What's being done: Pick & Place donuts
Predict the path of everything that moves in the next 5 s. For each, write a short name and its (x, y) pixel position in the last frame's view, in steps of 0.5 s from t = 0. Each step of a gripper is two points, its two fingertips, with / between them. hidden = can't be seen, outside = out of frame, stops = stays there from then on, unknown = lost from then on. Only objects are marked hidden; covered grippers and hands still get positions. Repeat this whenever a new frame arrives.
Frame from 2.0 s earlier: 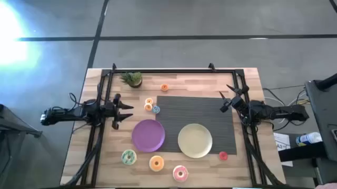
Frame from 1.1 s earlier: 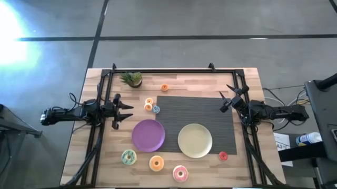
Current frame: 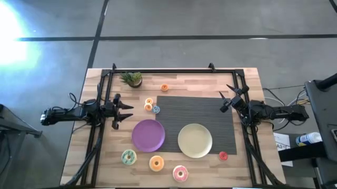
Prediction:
robot's right gripper: (219, 92)/(226, 86) (219, 92)/(226, 86) (219, 92)/(226, 86) (220, 91)/(226, 86) (219, 92)/(226, 86) (219, 92)/(226, 86) (220, 91)/(226, 86) (219, 92)/(226, 86) (220, 92)/(226, 86) (215, 97)/(219, 91) (218, 94)/(218, 92)

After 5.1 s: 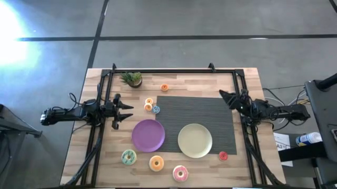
small red donut: (223, 156) (223, 156) (223, 156) (223, 156) (223, 156) (223, 156) hidden (212, 144) (205, 145) stops
robot's left gripper: (134, 109)/(133, 114) (134, 109)/(133, 114) (134, 109)/(133, 114) (134, 109)/(133, 114) (134, 109)/(133, 114) (134, 109)/(133, 114) (134, 109)/(133, 114) (134, 109)/(133, 114) (134, 109)/(133, 114) (132, 106)/(131, 110) (121, 85)/(120, 84)
robot's right gripper: (220, 91)/(219, 90) (223, 87)/(220, 90) (216, 118)/(220, 117) (229, 143)/(229, 136) (227, 154)/(225, 146) (224, 157)/(223, 150) (224, 155)/(223, 154) (206, 142)/(206, 142) (205, 146)/(205, 143) (202, 141)/(203, 135) (197, 133)/(199, 129)

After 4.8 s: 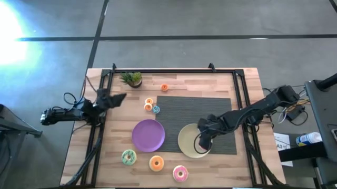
small yellow donut: (148, 107) (148, 107) (148, 107) (148, 107) (149, 108) (151, 108) (158, 102) (167, 92) (168, 92) (169, 93) (174, 98)
robot's left gripper: (127, 93)/(125, 93) (110, 79)/(109, 77) (135, 99)/(137, 100) (141, 102)/(144, 103) (145, 105)/(148, 107) (151, 108)/(151, 108) (159, 98)/(159, 98) (164, 87)/(164, 87) (165, 87)/(165, 87) (167, 89)/(167, 89) (161, 89)/(163, 93)
robot's right gripper: (199, 137)/(201, 132) (195, 128)/(198, 123) (194, 114)/(196, 110) (194, 113)/(196, 108) (194, 113)/(196, 108) (194, 113)/(196, 108) (182, 108)/(182, 102) (171, 95)/(172, 88) (171, 93)/(173, 87) (168, 94)/(170, 88) (174, 93)/(175, 93)

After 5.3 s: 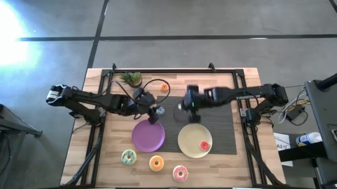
small yellow donut: (182, 106) hidden hidden (199, 136) stops
small white donut: hidden (149, 101) (149, 101) (149, 101) (149, 101) (150, 102) (152, 102) (156, 102) (162, 105) (170, 108) (174, 111)
robot's left gripper: (157, 102)/(160, 106) (153, 114)/(155, 117) (153, 114)/(155, 118) (153, 114)/(155, 118) (146, 96)/(150, 98) (148, 99)/(151, 101) (151, 95)/(154, 98) (154, 98)/(154, 98) (168, 102)/(168, 102) (172, 106)/(172, 106) (173, 108)/(173, 108)
robot's right gripper: (185, 106)/(185, 106) (194, 130)/(194, 129) (199, 133)/(199, 131) (204, 141)/(202, 133) (200, 122)/(202, 114) (199, 118)/(201, 111) (199, 119)/(201, 111) (197, 120)/(199, 112) (182, 114)/(180, 107) (178, 111)/(177, 103) (174, 112)/(173, 105)

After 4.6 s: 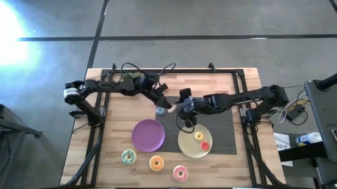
small white donut: (172, 108) (175, 111) (178, 115) (180, 117) hidden hidden (192, 128) stops
small blue donut: (160, 111) (160, 111) (160, 111) (160, 111) hidden (160, 111) (161, 111) hidden hidden (168, 107) (173, 109)
robot's left gripper: (173, 108)/(173, 108) (173, 108)/(173, 108) (174, 105)/(175, 106) (169, 103)/(171, 106) (164, 111)/(166, 115) (162, 112)/(164, 116) (158, 106)/(161, 110) (157, 104)/(160, 107) (160, 108)/(161, 110) (168, 105)/(168, 105) (173, 106)/(173, 106)
robot's right gripper: (177, 111)/(176, 104) (174, 112)/(173, 106) (175, 111)/(175, 110) (190, 128)/(190, 128) (191, 135)/(191, 135) (189, 133)/(190, 130) (194, 126)/(195, 121) (193, 123)/(195, 117) (194, 124)/(195, 118) (187, 121)/(189, 116) (176, 110)/(179, 108)

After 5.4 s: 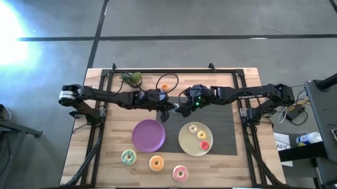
small blue donut: (175, 108) (175, 108) hidden hidden hidden hidden hidden (187, 131) stops
robot's left gripper: (175, 106)/(175, 106) (176, 106)/(176, 106) (171, 105)/(173, 110) (162, 108)/(165, 112) (158, 111)/(160, 116) (158, 110)/(160, 115) (156, 102)/(159, 106) (159, 83)/(163, 85) (162, 83)/(165, 85) (163, 86)/(164, 87) (172, 90)/(172, 90)
robot's right gripper: (176, 110)/(179, 108) (176, 109)/(179, 107) (182, 111)/(183, 111) (188, 135)/(189, 135) (185, 137)/(185, 137) (186, 136)/(188, 132) (187, 125)/(190, 118) (192, 113)/(196, 107) (192, 113)/(196, 107) (192, 113)/(196, 107) (187, 107)/(190, 101)

